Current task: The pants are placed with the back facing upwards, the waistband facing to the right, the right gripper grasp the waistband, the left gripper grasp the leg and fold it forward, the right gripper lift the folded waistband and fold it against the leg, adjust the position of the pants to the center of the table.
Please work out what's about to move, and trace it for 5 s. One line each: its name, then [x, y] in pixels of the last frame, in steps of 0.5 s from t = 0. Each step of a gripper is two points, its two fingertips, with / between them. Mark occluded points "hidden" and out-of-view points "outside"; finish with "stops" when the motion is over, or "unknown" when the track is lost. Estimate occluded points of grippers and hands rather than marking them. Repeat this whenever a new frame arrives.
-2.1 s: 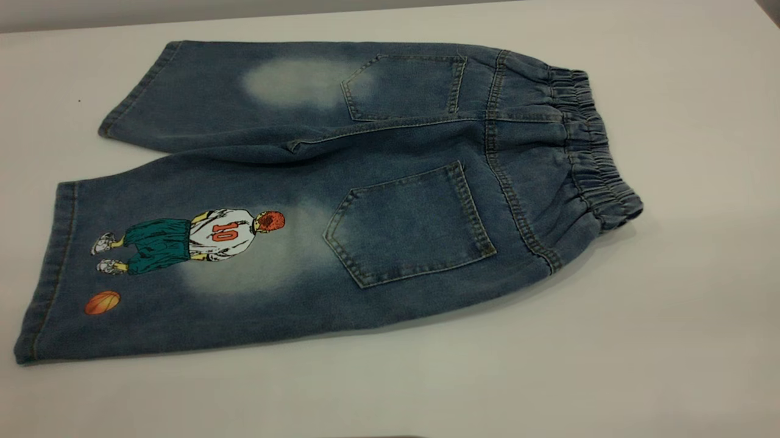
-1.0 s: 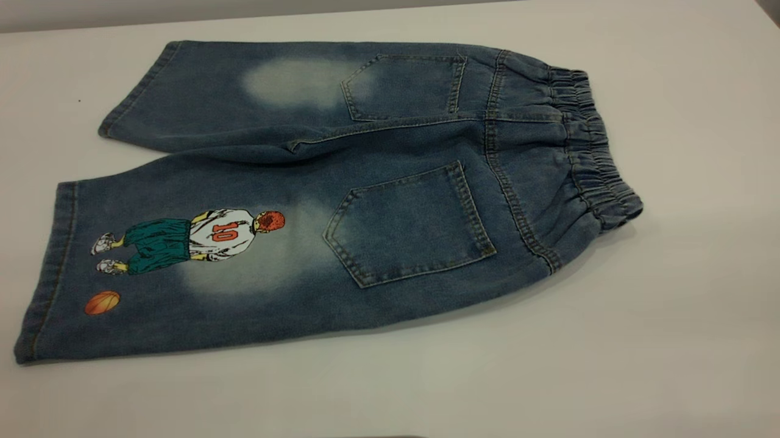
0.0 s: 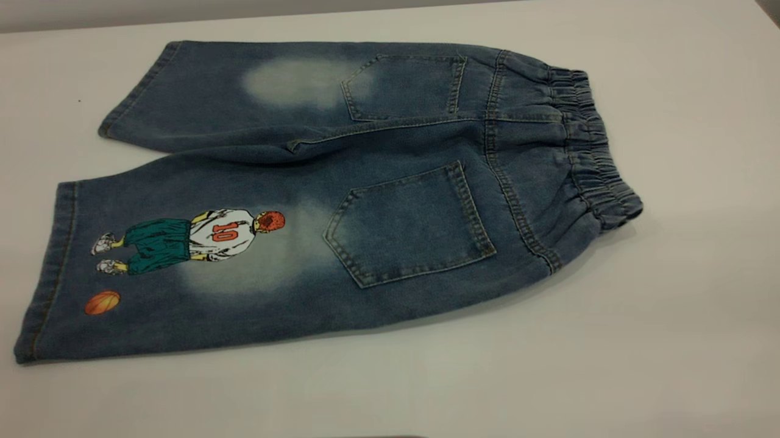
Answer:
robot's left gripper: outside outside outside outside outside outside outside outside outside/[21, 343] outside/[48, 370] [19, 338]/[23, 337]
robot's right gripper: outside outside outside [668, 150]/[718, 186] [630, 193]/[672, 230] [586, 201]/[627, 231] [596, 211]/[600, 213] [594, 213]/[596, 215] [593, 213]/[595, 214] [593, 213]/[595, 214] [587, 212]/[589, 213]

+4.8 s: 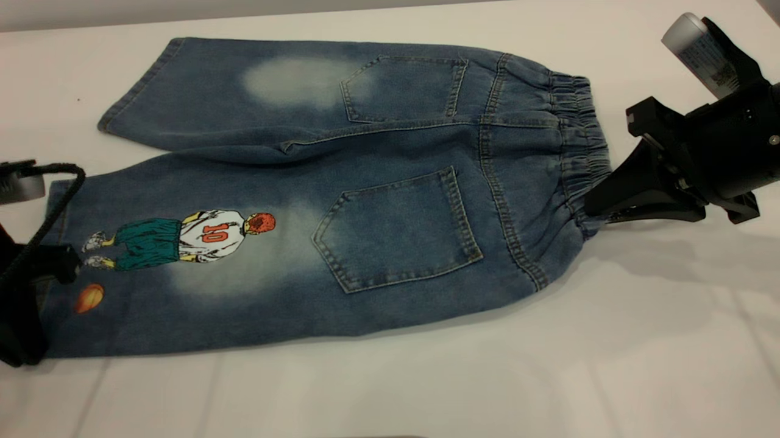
blue denim pants: [325, 195] [331, 166] [328, 128] [349, 120] [358, 112] [373, 87] [385, 73] [402, 76] [400, 82] stops
robot's left gripper: [18, 369]/[24, 368] [1, 198]/[6, 197] outside [64, 20]/[68, 20] [170, 15]/[173, 15] outside outside outside [182, 39]/[216, 49] [202, 29]/[235, 33] [229, 23]/[262, 22]
robot's right gripper: [587, 211]/[590, 213] [595, 159]/[598, 160] [622, 60]/[624, 62] [630, 34]/[633, 36] [607, 73]/[609, 75] [634, 57]/[637, 58] [653, 36]/[656, 37] [634, 21]/[678, 40] [631, 48]/[679, 68] [607, 92]/[650, 115] [592, 101]/[632, 122]

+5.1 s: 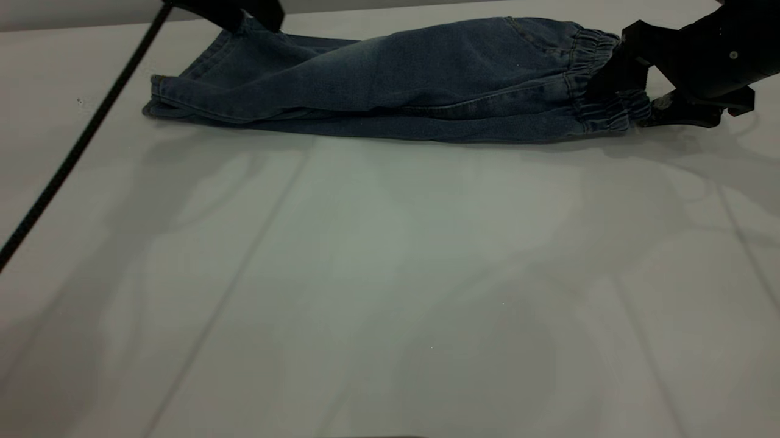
blue denim pants: [400, 83] [374, 85] [384, 75] [393, 78] [391, 76] [385, 74] [390, 78] [388, 85] [373, 92] stops
robot's left gripper: [243, 24]/[276, 24] [305, 39]/[337, 42] [368, 101]/[398, 108] [400, 76]/[430, 85] [220, 23]/[252, 31] [222, 103]/[251, 111] [288, 98]/[317, 106] outside outside outside [366, 97]/[369, 118]
robot's right gripper: [591, 99]/[628, 120] [582, 97]/[584, 99] [601, 3]/[602, 5] outside outside outside outside outside outside outside/[467, 14] [498, 9]/[538, 22]

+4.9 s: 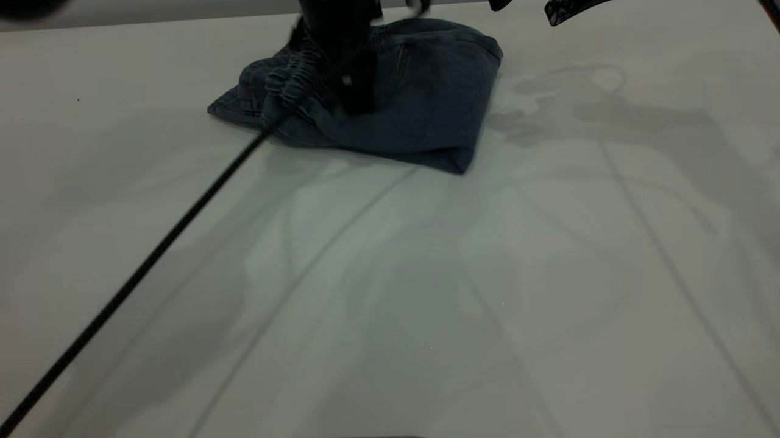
robot's left gripper: [360, 81]/[363, 103] [380, 103]/[403, 118] [399, 4]/[429, 15] outside outside outside outside outside outside outside outside
robot's right gripper: [497, 8]/[537, 21] [519, 4]/[559, 18] outside outside outside outside outside outside outside outside outside

